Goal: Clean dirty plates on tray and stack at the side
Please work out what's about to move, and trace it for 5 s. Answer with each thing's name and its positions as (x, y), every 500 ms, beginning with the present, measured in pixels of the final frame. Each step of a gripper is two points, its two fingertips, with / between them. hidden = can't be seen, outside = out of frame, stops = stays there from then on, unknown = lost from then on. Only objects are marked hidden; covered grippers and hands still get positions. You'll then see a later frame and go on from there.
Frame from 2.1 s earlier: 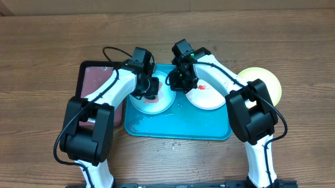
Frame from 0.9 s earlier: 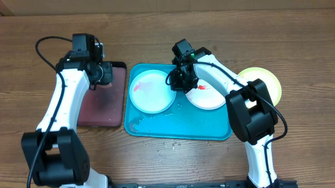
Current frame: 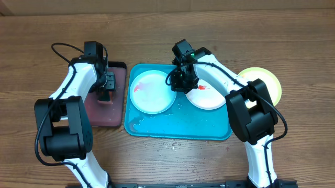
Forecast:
light blue plate: (153, 92) (153, 92) (153, 92) (153, 92) (154, 92) (157, 88) (155, 80) (148, 70) (151, 65) (165, 60) (203, 57)
pink and green sponge: (105, 94) (106, 93) (105, 88) stops
robot's left gripper: (97, 88)/(112, 87) (107, 86)/(108, 86) (96, 85)/(115, 83) (107, 92)/(107, 92) (93, 85)/(111, 83) (94, 88)/(117, 85) stops
robot's right gripper: (176, 90)/(176, 90) (176, 91)/(176, 91) (176, 91)/(176, 91) (176, 91)/(176, 91) (176, 91)/(176, 91) (181, 85)/(181, 85) (178, 77)/(178, 77) (170, 71)/(170, 71) (171, 65)/(171, 65) (186, 65)/(186, 65) (241, 64)/(241, 64)

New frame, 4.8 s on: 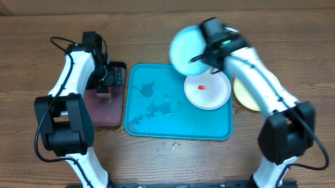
light blue plate: (189, 51) (223, 66) (257, 80) (257, 87) stops
white plate: (207, 88) (207, 88) (207, 88) (207, 88) (207, 88) (207, 90) (207, 95) (207, 98) (207, 98) (200, 93) (176, 88)
robot's right gripper: (218, 60)/(218, 60) (258, 79)/(258, 79) (271, 100)/(271, 100) (270, 106)/(273, 111) (243, 87)/(249, 93) (222, 92)/(231, 95) (222, 96)/(228, 99) (223, 104)/(230, 107) (224, 106)/(232, 110) (220, 102)/(220, 102) (198, 92)/(198, 92)

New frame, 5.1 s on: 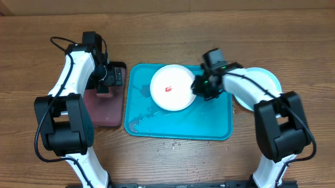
white plate: (173, 87) (171, 90) (169, 94) stops
pink and green sponge: (104, 87) (104, 87) (105, 88) (107, 90) (102, 86) (99, 82) (97, 79) (96, 76) stops
robot's left gripper: (96, 87)/(119, 84) (95, 82)/(117, 78) (102, 85)/(111, 83) (107, 88)/(107, 88) (101, 83)/(101, 83) (96, 85)/(97, 85) (97, 79)/(97, 79) (95, 77)/(95, 77) stops

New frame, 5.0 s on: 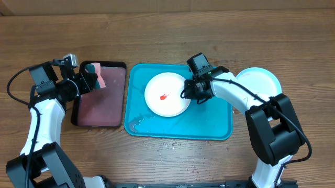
pink and green sponge: (96, 76) (96, 76) (96, 76) (96, 76) (96, 76) (93, 93) (114, 94) (135, 94) (157, 95) (166, 96) (162, 93)
robot's left gripper: (96, 76)/(96, 76) (96, 76)/(96, 76) (96, 76)/(96, 76) (96, 76)/(96, 76) (96, 76)/(96, 76) (90, 92)/(90, 92) (128, 79)/(128, 79) (170, 90)/(170, 90) (155, 91)/(155, 91) (176, 88)/(176, 88) (159, 89)/(159, 89)

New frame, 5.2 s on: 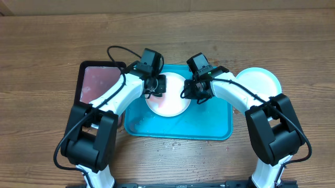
white plate: (168, 95) (168, 95) (168, 95) (171, 92) (176, 77) (173, 66) (171, 62) (178, 59) (202, 61) (236, 71) (253, 84)
pink and green sponge: (157, 90) (171, 98) (151, 90) (129, 76) (102, 85) (102, 91) stops
robot's left gripper: (161, 87)/(161, 87) (176, 94)/(176, 94) (152, 84)/(152, 84) (129, 75)/(129, 75) (102, 81)/(102, 81) (103, 90)/(104, 90) stops
robot's right gripper: (191, 94)/(191, 94) (191, 94)/(191, 94) (191, 94)/(191, 94) (194, 91)/(194, 91) (198, 72)/(198, 72) (190, 66)/(190, 66) (190, 63)/(190, 63) (191, 62)/(191, 62) (224, 70)/(224, 70) (261, 85)/(261, 85) (273, 104)/(273, 105)

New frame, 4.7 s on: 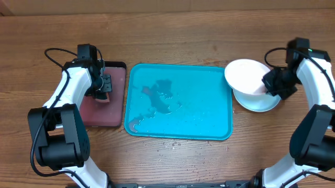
white plate: (248, 77) (256, 89) stops
teal tray: (178, 102) (178, 102) (178, 102) (178, 102) (178, 102) (177, 101) (170, 100) (167, 100) stops
black basin of pinkish water: (99, 94) (99, 94) (99, 94) (99, 94) (99, 94) (99, 94) (92, 94) (90, 94) stops
robot's left gripper: (103, 90)/(104, 90) (103, 90)/(104, 90) (103, 90)/(103, 90) (103, 90)/(104, 90) (103, 91)/(103, 91) (103, 91)/(104, 91) (103, 92)/(104, 92) (100, 93)/(101, 93) (84, 85)/(109, 82) (90, 90)/(115, 83) (86, 100)/(113, 95)
robot's right gripper: (267, 93)/(267, 93) (268, 101)/(276, 112) (243, 101)/(252, 108) (229, 107)/(236, 109) (227, 101)/(232, 103) (225, 98)/(229, 99) (218, 94)/(220, 94) (214, 97)/(221, 98) (207, 73)/(230, 76) (207, 76)/(231, 80) (218, 71)/(244, 75)

